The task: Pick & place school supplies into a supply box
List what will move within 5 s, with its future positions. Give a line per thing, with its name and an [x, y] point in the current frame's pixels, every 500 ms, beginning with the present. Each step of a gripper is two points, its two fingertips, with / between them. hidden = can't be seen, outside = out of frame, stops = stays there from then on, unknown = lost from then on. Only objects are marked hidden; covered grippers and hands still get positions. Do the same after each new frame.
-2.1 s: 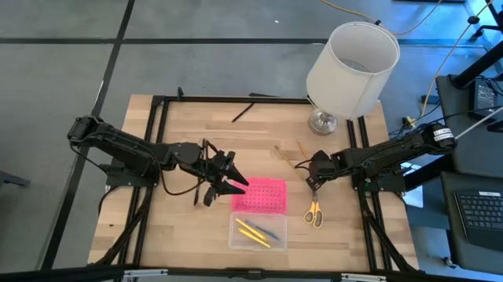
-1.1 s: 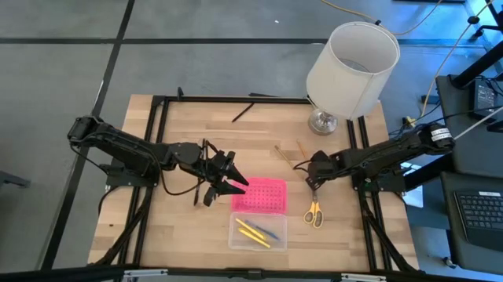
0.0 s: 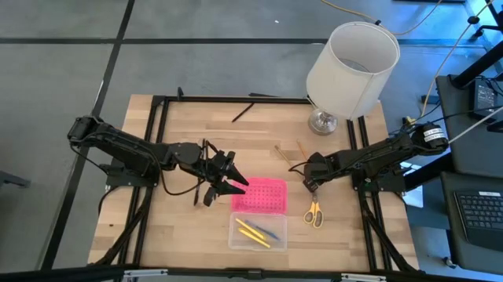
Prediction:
orange pencil: [307, 159] hidden hidden hidden hidden [267, 240] [264, 243] [261, 246] stops
robot's left gripper: [249, 185]/[246, 192] [249, 185]/[246, 192] [249, 185]/[246, 192] [243, 188]/[240, 194] [243, 187]/[239, 193] [242, 191]/[238, 197] stops
robot's right gripper: [316, 179]/[318, 178] [319, 177]/[319, 177] [313, 175]/[314, 175] [298, 205]/[298, 205] [288, 243]/[288, 242] [282, 250]/[283, 249] [283, 252]/[283, 250] [282, 252]/[283, 250] [279, 251]/[280, 248] [283, 259]/[283, 256] [285, 260]/[285, 257]

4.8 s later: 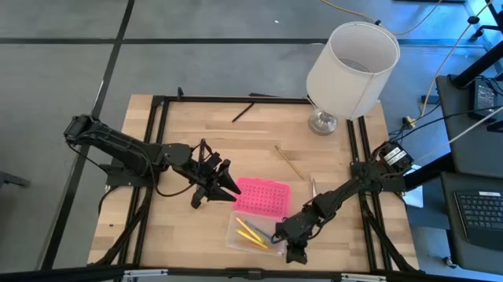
robot's left gripper: [241, 194]/[236, 200] [241, 194]/[236, 200] [241, 194]/[236, 200] [241, 194]/[237, 199] [241, 193]/[237, 199] [246, 176]/[244, 184] [247, 172]/[246, 180] [248, 171]/[244, 185] [244, 170]/[243, 183] [193, 173]/[204, 180] [179, 180]/[190, 186]
robot's right gripper: [286, 262]/[286, 259] [285, 260]/[285, 257] [280, 255]/[280, 252] [280, 248]/[279, 244] [300, 229]/[299, 226] [307, 212]/[305, 208] [304, 202]/[303, 199] [302, 197]/[301, 194] stops

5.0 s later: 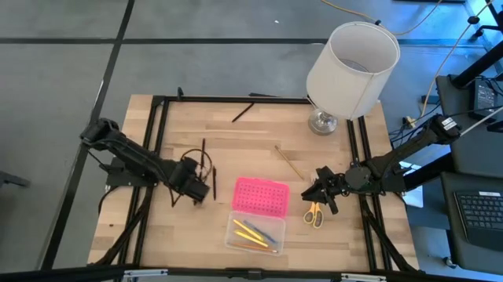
black pen: [198, 188] [198, 188] hidden hidden hidden hidden [206, 190] [228, 192] [255, 208] [260, 218] [255, 220]
robot's left gripper: [179, 180]/[190, 186] [190, 192]/[201, 195] [190, 194]/[201, 198] [193, 199]/[201, 201] [195, 198]/[199, 199] [196, 198]/[198, 199] [196, 200]/[198, 200] [217, 203]/[218, 203] [250, 214]/[249, 216] [245, 220]/[245, 222] [243, 221]/[242, 222]

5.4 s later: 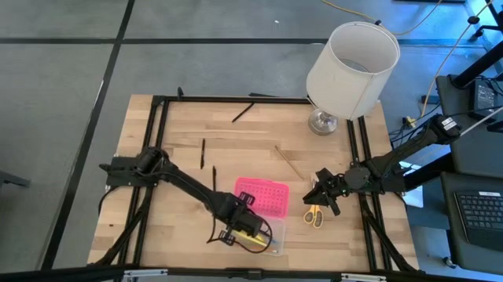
robot's left gripper: [244, 220]/[243, 222] [244, 221]/[243, 223] [241, 223]/[241, 225] [241, 222]/[239, 226] [235, 213]/[233, 218] [226, 172]/[228, 176] [226, 175]/[231, 183] [217, 168]/[225, 176] [204, 158]/[214, 164] [213, 168]/[223, 168] [211, 173]/[221, 172]

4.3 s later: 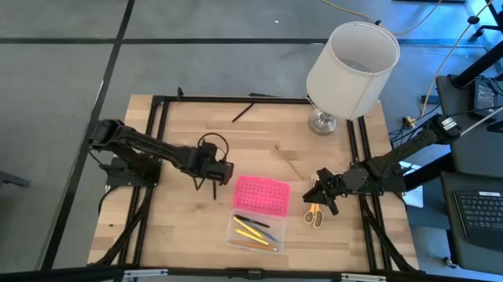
robot's left gripper: [212, 163]/[222, 165] [210, 171]/[220, 171] [210, 171]/[220, 170] [209, 173]/[219, 173] [203, 173]/[214, 173] [205, 175]/[215, 175] [205, 175]/[216, 175] [205, 174]/[216, 174] [207, 175]/[214, 174] stops

